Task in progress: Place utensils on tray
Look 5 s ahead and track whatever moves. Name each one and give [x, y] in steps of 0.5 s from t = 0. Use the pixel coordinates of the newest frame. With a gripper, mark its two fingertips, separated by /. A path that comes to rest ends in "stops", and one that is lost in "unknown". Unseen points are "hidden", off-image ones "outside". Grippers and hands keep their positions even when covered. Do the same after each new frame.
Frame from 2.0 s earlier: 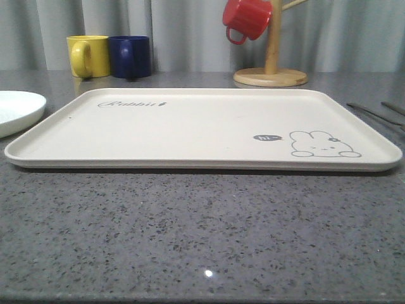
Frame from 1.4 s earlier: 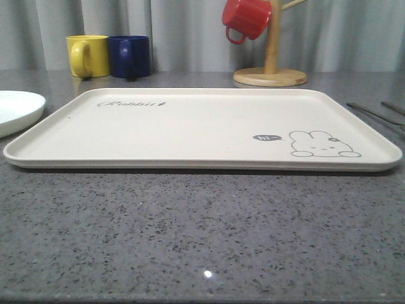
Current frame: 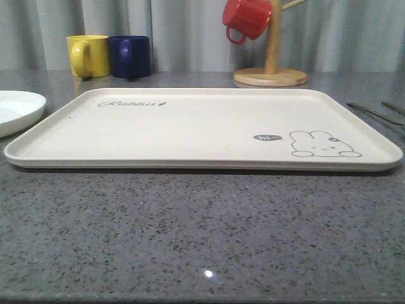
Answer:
white plate: [19, 112] [19, 112] [19, 112] [19, 112] [18, 112] [18, 96] [23, 51] [69, 43] [129, 88] [145, 112] [145, 116]
robot's left gripper: outside outside outside outside outside outside outside outside [60, 29]/[61, 28] [65, 66]/[66, 65] [53, 50]/[72, 44]

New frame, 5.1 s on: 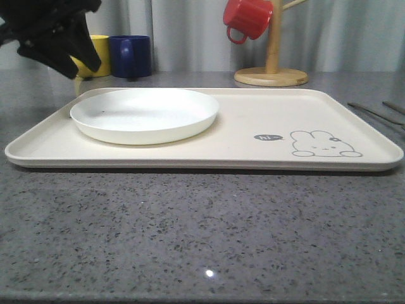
robot's left gripper: [47, 25]/[67, 20] outside outside outside outside outside outside stops
robot's right gripper: outside outside outside outside outside outside outside outside outside [380, 45]/outside [363, 98]/[400, 100]

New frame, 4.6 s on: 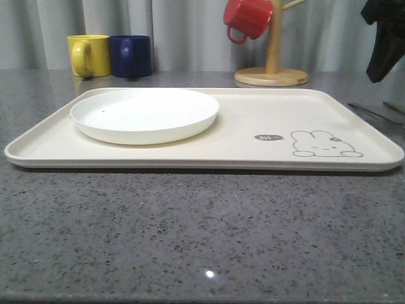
metal fork: [380, 116] [380, 116] [380, 115] [378, 96] [353, 58] [275, 98] [262, 124] [257, 130] stops
robot's right gripper: [372, 60]/outside [361, 107]/[399, 109] [375, 110]/[380, 110] [377, 92]/[381, 92] [325, 35]/[330, 36] [252, 76]/[257, 77] [244, 103]/[249, 104] [233, 104]/[255, 108] [258, 51]/[286, 54] [393, 31]/outside outside

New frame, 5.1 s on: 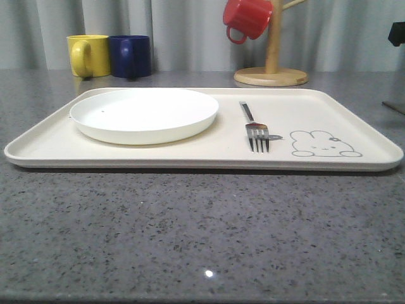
pair of metal chopsticks: [395, 108] [395, 108] [395, 108] [395, 108] [395, 108] [397, 67] [350, 71] [307, 109] [289, 130] [285, 131] [285, 131]
robot's right gripper: outside outside outside outside outside outside [346, 39]/[355, 41] [281, 92]/[289, 94] [275, 109]/[284, 110] [270, 86]/[296, 90] [384, 29]/outside

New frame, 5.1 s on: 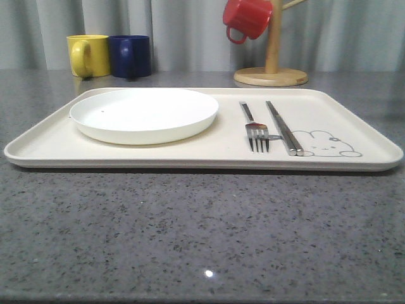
metal spoon: hidden hidden hidden hidden hidden hidden hidden [333, 105] [326, 127] [325, 132] [325, 132]
robot's right gripper: outside outside outside outside outside outside outside [314, 64]/[317, 65] [302, 107]/[306, 108] [292, 107]/[315, 110] [322, 56]/[350, 59]

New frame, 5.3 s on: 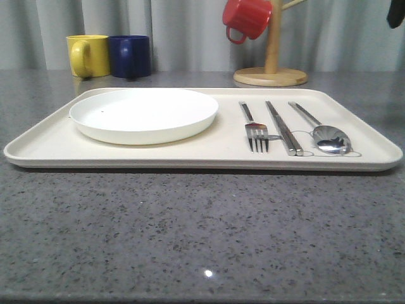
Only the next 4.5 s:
robot's right gripper: [390, 5]/outside outside outside outside outside outside outside outside stops

